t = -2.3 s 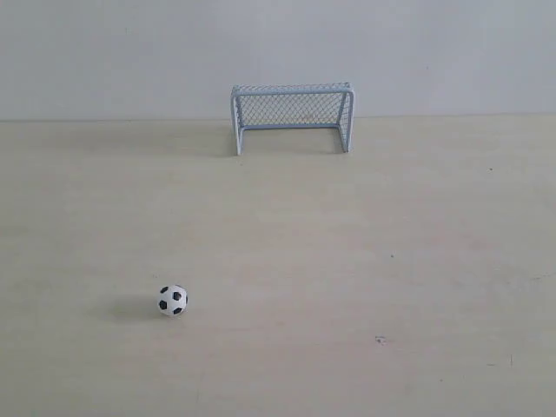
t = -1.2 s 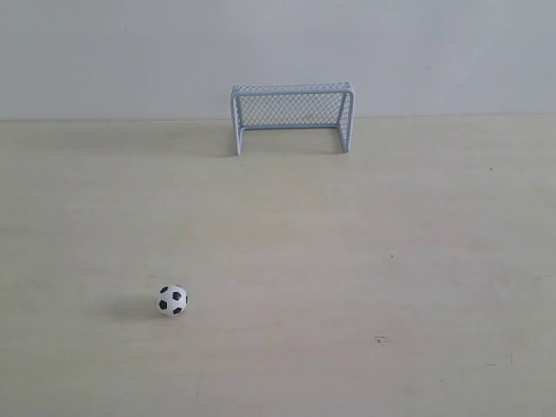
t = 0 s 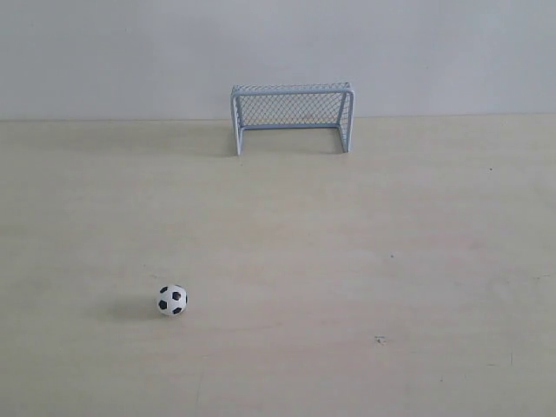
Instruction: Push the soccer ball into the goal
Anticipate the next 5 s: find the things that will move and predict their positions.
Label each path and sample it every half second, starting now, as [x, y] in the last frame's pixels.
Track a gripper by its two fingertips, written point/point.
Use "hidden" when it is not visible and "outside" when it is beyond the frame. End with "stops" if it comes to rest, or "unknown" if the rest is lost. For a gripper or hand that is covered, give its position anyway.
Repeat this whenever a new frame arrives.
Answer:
black robot gripper: outside outside outside outside outside outside [308, 153]/[314, 146] [225, 220]/[231, 215] [156, 282]/[162, 278] [145, 313]/[151, 310] [179, 272]/[185, 269]

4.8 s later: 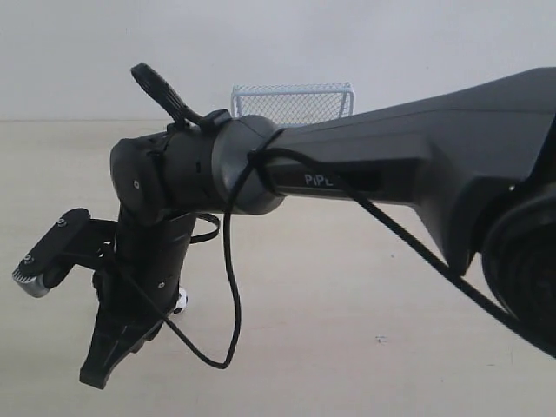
small black and white soccer ball: [173, 301] hidden hidden hidden [364, 266] hidden hidden hidden hidden hidden hidden
black robot gripper: [143, 320]/[149, 316] [232, 202]/[238, 199] [238, 198]/[245, 195] [327, 270]/[335, 262] [400, 295]/[410, 285] [407, 298]/[416, 289] [407, 298]/[417, 290] [452, 280]/[462, 273] outside outside outside

